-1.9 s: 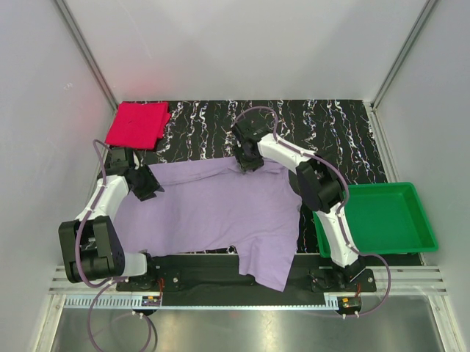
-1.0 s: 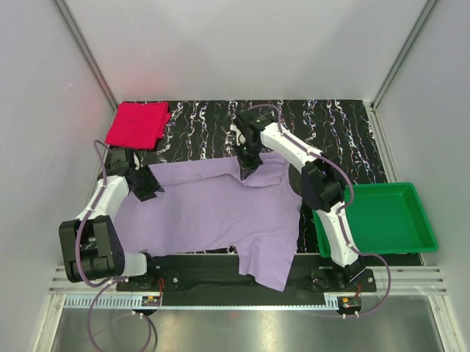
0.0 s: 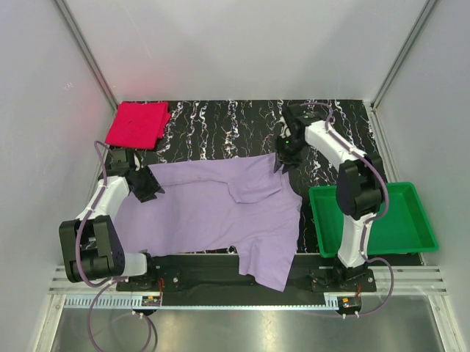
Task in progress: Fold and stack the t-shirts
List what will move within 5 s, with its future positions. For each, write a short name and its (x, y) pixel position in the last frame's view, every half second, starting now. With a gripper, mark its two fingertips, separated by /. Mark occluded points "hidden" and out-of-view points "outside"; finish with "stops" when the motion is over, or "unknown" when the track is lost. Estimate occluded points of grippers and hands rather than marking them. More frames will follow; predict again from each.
robot's right gripper: (275, 172)/(282, 173) (274, 178)/(282, 180) (273, 180)/(282, 182) (272, 183)/(280, 185) (266, 184)/(272, 186) (273, 180)/(273, 180) (289, 181)/(296, 184) (253, 185)/(257, 185) (235, 195)/(242, 193) (240, 197)/(245, 195) (242, 191)/(242, 191)

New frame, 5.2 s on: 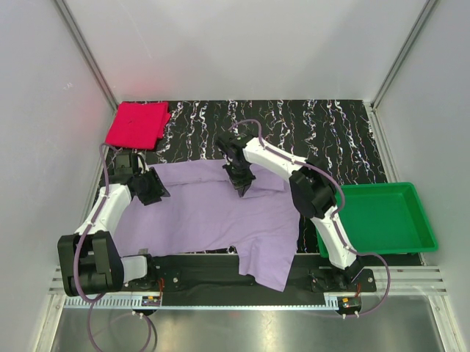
robot's right gripper: (242, 196)/(242, 196) (234, 203)/(239, 202) (266, 184)/(278, 186) (272, 185)/(284, 190) (271, 187)/(283, 193) (270, 189)/(281, 194) (269, 192)/(276, 196) (274, 177)/(274, 177) (279, 177)/(286, 182) (284, 186)/(286, 187) (279, 184)/(282, 186)

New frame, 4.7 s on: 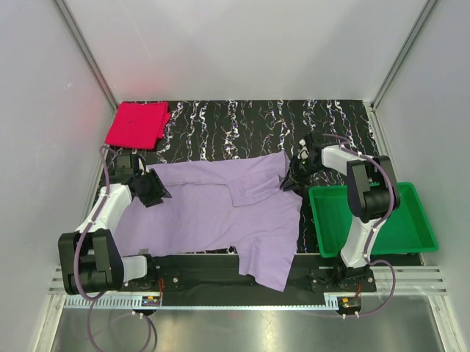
robot's left gripper: (163, 200)/(170, 196) (163, 201)/(170, 196) (163, 201)/(170, 196) (163, 201)/(171, 196) (163, 200)/(170, 195) (163, 201)/(170, 196) (163, 200)/(170, 196) (157, 184)/(165, 179) (132, 172)/(138, 166) (130, 170)/(135, 163) (132, 174)/(137, 168)
robot's right gripper: (281, 188)/(284, 189) (279, 186)/(281, 188) (276, 189)/(279, 190) (280, 190)/(281, 190) (282, 190)/(282, 190) (283, 188)/(283, 188) (283, 203)/(283, 203) (281, 153)/(291, 157) (281, 146)/(290, 150) (280, 147)/(288, 151) (282, 152)/(284, 153)

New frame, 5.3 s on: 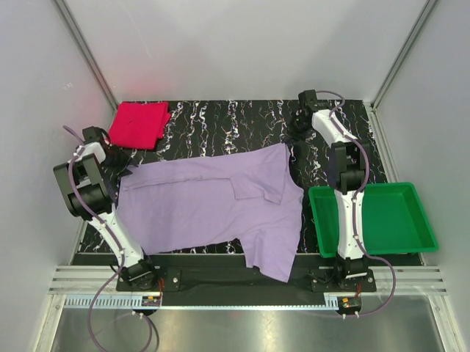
purple t-shirt: (217, 206) (220, 200) (221, 197) stops
robot's left gripper: (131, 172)/(136, 166) (129, 167)/(137, 157) (124, 177)/(135, 165) (123, 223)/(134, 207) (134, 220)/(144, 207) (135, 220)/(145, 207) (136, 219)/(147, 206) (136, 219)/(147, 206) (136, 219)/(147, 206) (135, 216)/(147, 203) (135, 215)/(146, 202)
robot's right gripper: (284, 142)/(284, 142) (285, 127)/(291, 130) (296, 126)/(310, 133) (254, 201)/(266, 200) (288, 252)/(294, 253) (285, 251)/(291, 254) (282, 244)/(291, 248) (259, 206)/(270, 207) (288, 226)/(290, 227) (269, 233)/(270, 233) (257, 230)/(259, 230)

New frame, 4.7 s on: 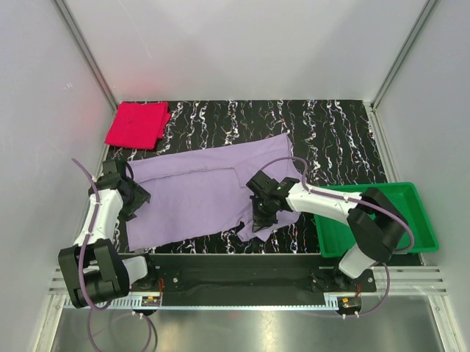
robot's left gripper: (135, 215)/(146, 202) (135, 215)/(146, 202) (135, 215)/(146, 202) (135, 215)/(146, 202) (135, 216)/(146, 203) (132, 224)/(142, 209) (129, 245)/(132, 229) (129, 253)/(129, 238) (127, 243)/(127, 242) (123, 241)/(123, 241) (115, 232)/(115, 232)
robot's right gripper: (254, 230)/(254, 230) (268, 236)/(270, 236) (272, 253)/(280, 254) (270, 257)/(280, 259) (272, 256)/(272, 256) (274, 233)/(274, 233) (278, 217)/(278, 217) (282, 216)/(282, 216) (282, 216)/(282, 216) (288, 209)/(288, 209) (305, 187)/(305, 187)

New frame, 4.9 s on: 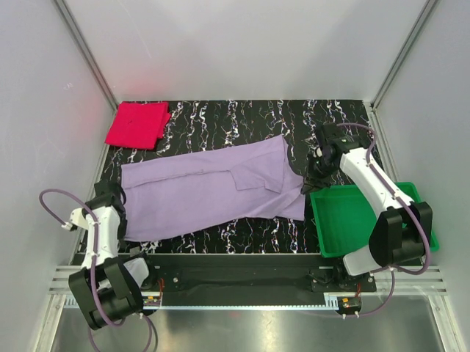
purple t-shirt: (213, 188) (212, 181) (214, 177) stops
robot's left gripper: (118, 237)/(118, 237) (114, 214)/(114, 214) (114, 197)/(114, 197) (117, 192)/(118, 191) (120, 190)/(121, 189) (111, 186)/(119, 177) (124, 194)/(140, 183) (148, 188)/(163, 177) (150, 191)/(165, 181) (154, 191)/(168, 182) (156, 191)/(169, 182)
robot's right gripper: (303, 192)/(303, 192) (299, 163)/(299, 163) (293, 152)/(293, 152) (292, 148)/(292, 148) (292, 147)/(292, 147) (290, 146)/(290, 146) (276, 128)/(285, 133) (262, 159)/(271, 164) (260, 162)/(269, 167) (260, 163)/(267, 167) (258, 152)/(258, 152)

